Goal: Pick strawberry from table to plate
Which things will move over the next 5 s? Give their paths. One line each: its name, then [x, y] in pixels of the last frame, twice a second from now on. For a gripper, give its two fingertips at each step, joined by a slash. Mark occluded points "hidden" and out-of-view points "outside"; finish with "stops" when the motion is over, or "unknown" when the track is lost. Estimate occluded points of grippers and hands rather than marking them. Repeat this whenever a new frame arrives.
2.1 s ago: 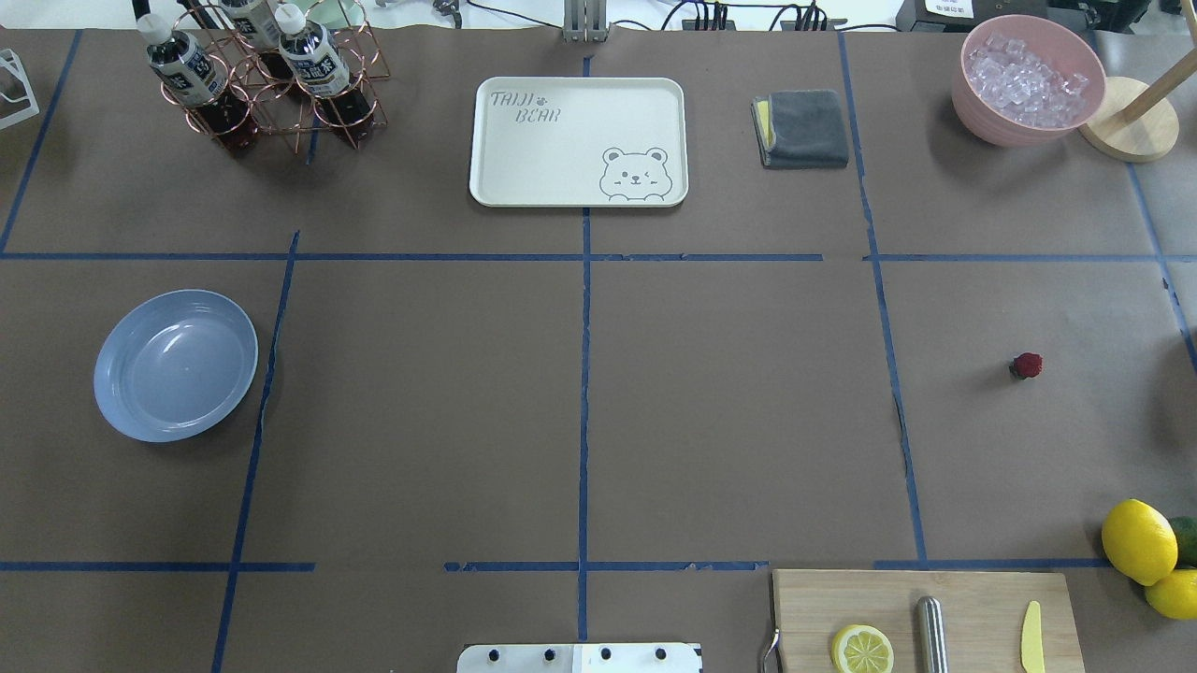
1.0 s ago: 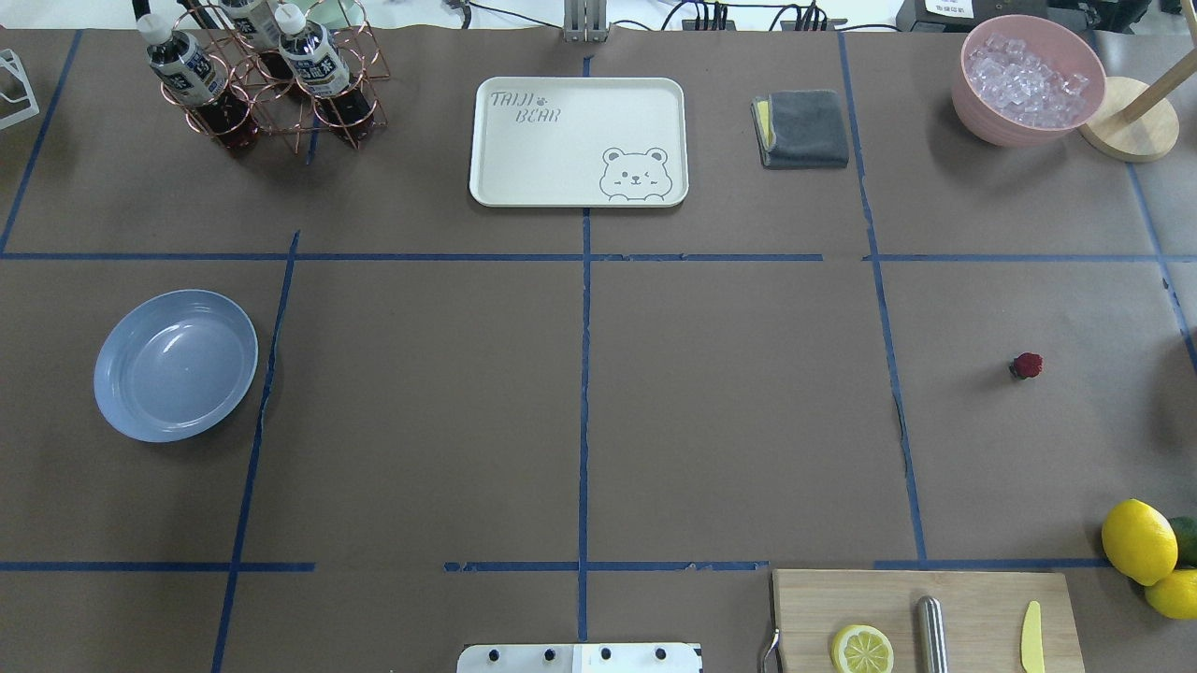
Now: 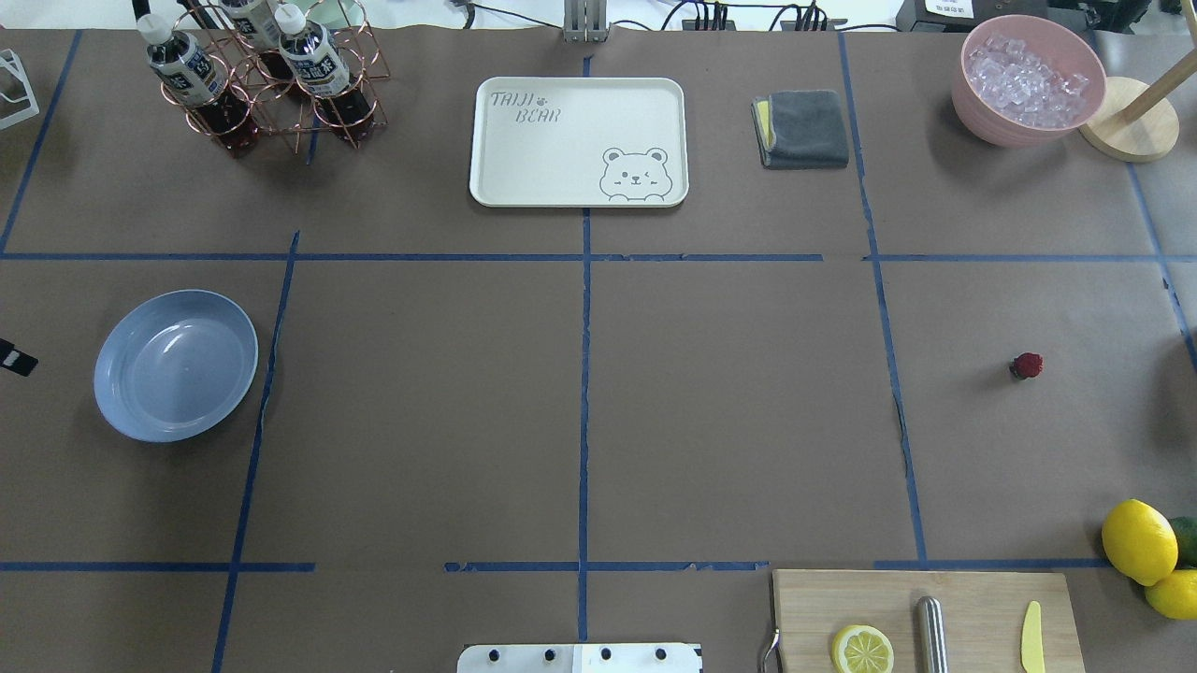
blue plate: [176, 365] [198, 360] [221, 355] [298, 358] [479, 375] [547, 382] [598, 388] [603, 387] [593, 388] stops
robot's left gripper: [54, 371]/[103, 384] [97, 372]/[142, 381] [128, 364]/[139, 366] [206, 331]/[209, 331] [402, 376]/[405, 376] [524, 403]/[527, 403] [533, 403]/[536, 402] [520, 399]/[523, 398] [511, 401]/[518, 399] [496, 401]/[529, 395] [492, 401]/[529, 394]
robot's right gripper: outside outside outside outside outside outside outside outside outside [1148, 356]/outside [1026, 376]/[1094, 374]

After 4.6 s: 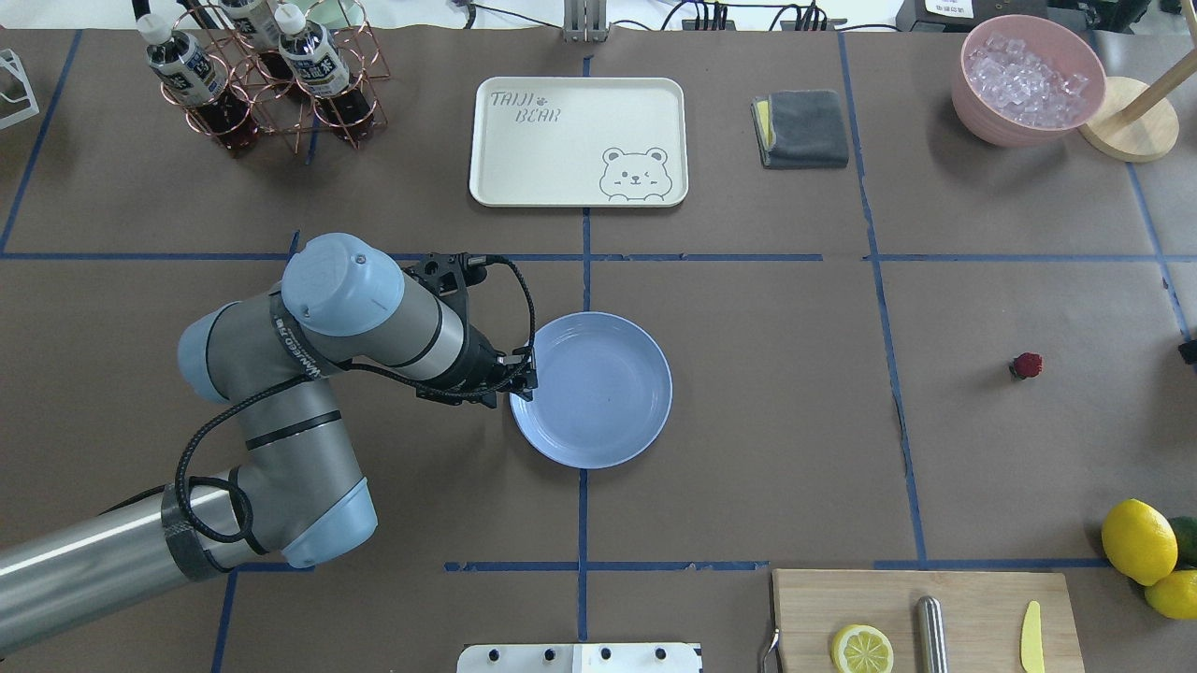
red strawberry: [1027, 365] hidden hidden hidden hidden hidden hidden hidden hidden [741, 342] hidden
robot's left gripper: [495, 401]/[529, 394] [492, 401]/[529, 394] [491, 402]/[528, 395] [491, 403]/[529, 395] [491, 403]/[529, 395] [490, 403]/[528, 395] [490, 402]/[528, 395] [490, 401]/[528, 394] [490, 400]/[529, 392] [462, 392]/[500, 385] [385, 388]/[439, 381]
robot's right gripper: [1130, 357]/[1193, 351] [1020, 379]/[1087, 377] [990, 382]/[1056, 381] [996, 381]/[1050, 381] [999, 376]/[1045, 375] [999, 373]/[1044, 373] [998, 370]/[1041, 369] [1004, 369]/[1034, 368] [968, 336]/[991, 337] [766, 333]/[788, 341] [612, 365]/[636, 376]

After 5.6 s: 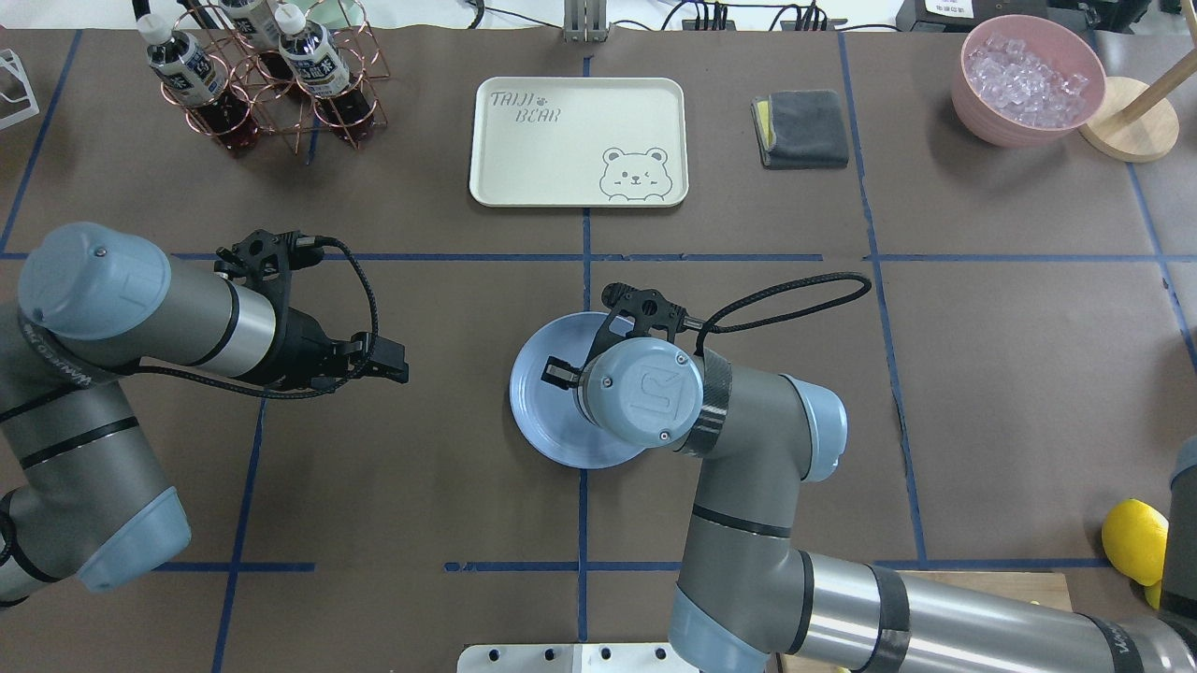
robot's left gripper: [339, 383]/[406, 375] [338, 381]/[404, 373] [338, 380]/[405, 371] [338, 379]/[404, 370] [337, 380]/[404, 370] [323, 380]/[390, 369] [142, 323]/[212, 329] outside outside outside outside
robot's right gripper: [579, 383]/[603, 392] [581, 388]/[605, 396] [574, 385]/[598, 392] [575, 386]/[599, 393] [566, 386]/[608, 396] [565, 366]/[638, 382] [776, 342]/[855, 346] [1076, 308]/[1155, 291] outside outside outside

